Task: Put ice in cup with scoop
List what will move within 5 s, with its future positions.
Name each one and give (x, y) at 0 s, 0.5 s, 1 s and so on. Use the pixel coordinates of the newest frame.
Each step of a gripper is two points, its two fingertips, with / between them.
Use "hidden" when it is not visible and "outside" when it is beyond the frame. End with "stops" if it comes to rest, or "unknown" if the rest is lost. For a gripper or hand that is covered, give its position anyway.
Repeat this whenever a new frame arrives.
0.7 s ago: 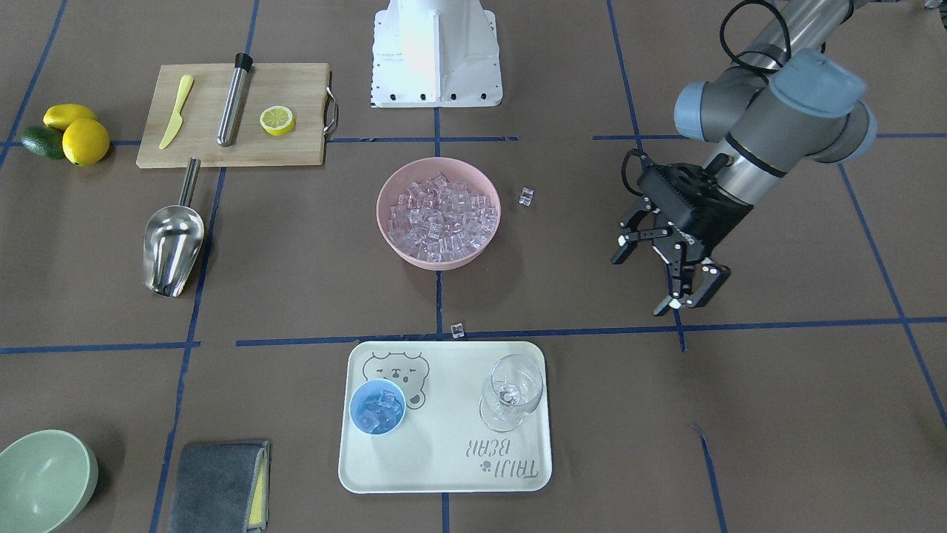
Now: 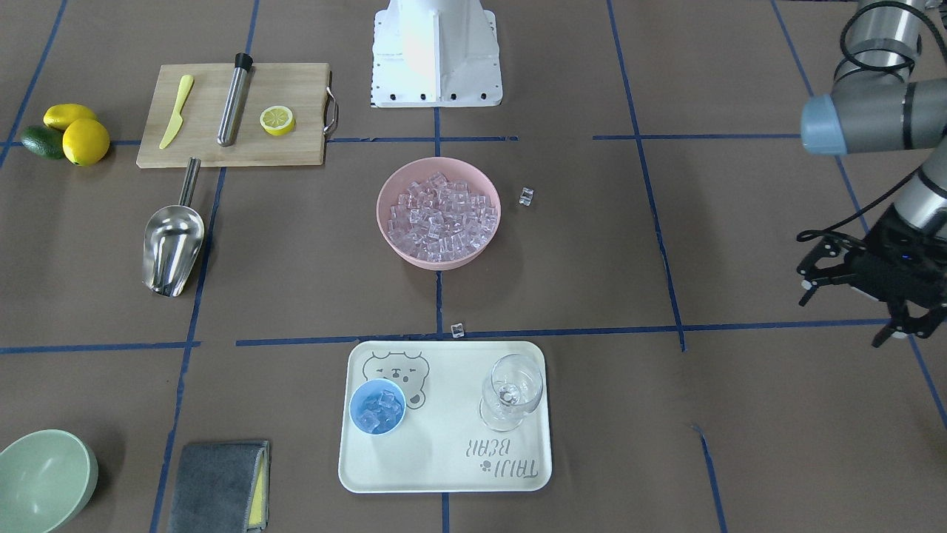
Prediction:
robot's left gripper: (873, 343)/(806, 305) outside/(939, 274) outside outside outside outside outside outside stops

